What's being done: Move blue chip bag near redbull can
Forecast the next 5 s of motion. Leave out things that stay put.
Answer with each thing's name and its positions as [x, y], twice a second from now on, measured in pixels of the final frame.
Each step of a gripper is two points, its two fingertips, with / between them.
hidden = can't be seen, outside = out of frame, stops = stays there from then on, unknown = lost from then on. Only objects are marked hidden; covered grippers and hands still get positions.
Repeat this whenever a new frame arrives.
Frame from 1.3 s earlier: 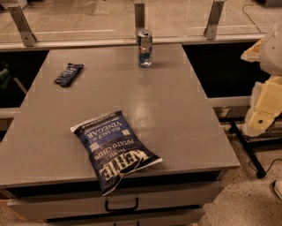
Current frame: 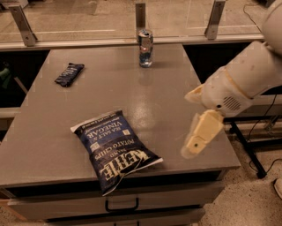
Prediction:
blue chip bag: [114, 149] [114, 149] [114, 149] [114, 149] [112, 150] [110, 150] [114, 149] [122, 124] [123, 109] [132, 103] [156, 85]
robot gripper with yellow fingers: [185, 97]/[186, 155] [167, 105]/[167, 162] [167, 105]/[167, 162] [136, 113]/[137, 179] [108, 123]/[110, 190] [106, 133]/[106, 177] [108, 136]/[107, 161] [116, 110]/[114, 129] [118, 93]/[115, 111] [127, 87]/[124, 106] [152, 70]/[149, 89]

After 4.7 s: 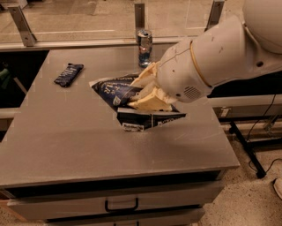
blue chip bag: [136, 102] [162, 79] [178, 61] [186, 52] [188, 48] [185, 47] [184, 49] [181, 56] [174, 68] [173, 72] [172, 72]
robot gripper with yellow fingers: [130, 86]/[127, 104] [158, 65]/[156, 83] [177, 48]/[174, 64] [185, 40]/[182, 55] [187, 37]/[183, 51] [185, 37]/[180, 49] [184, 39]/[178, 50] [184, 41]/[174, 55] [183, 40]/[164, 65] [200, 24]/[164, 70] [212, 5]/[174, 62]

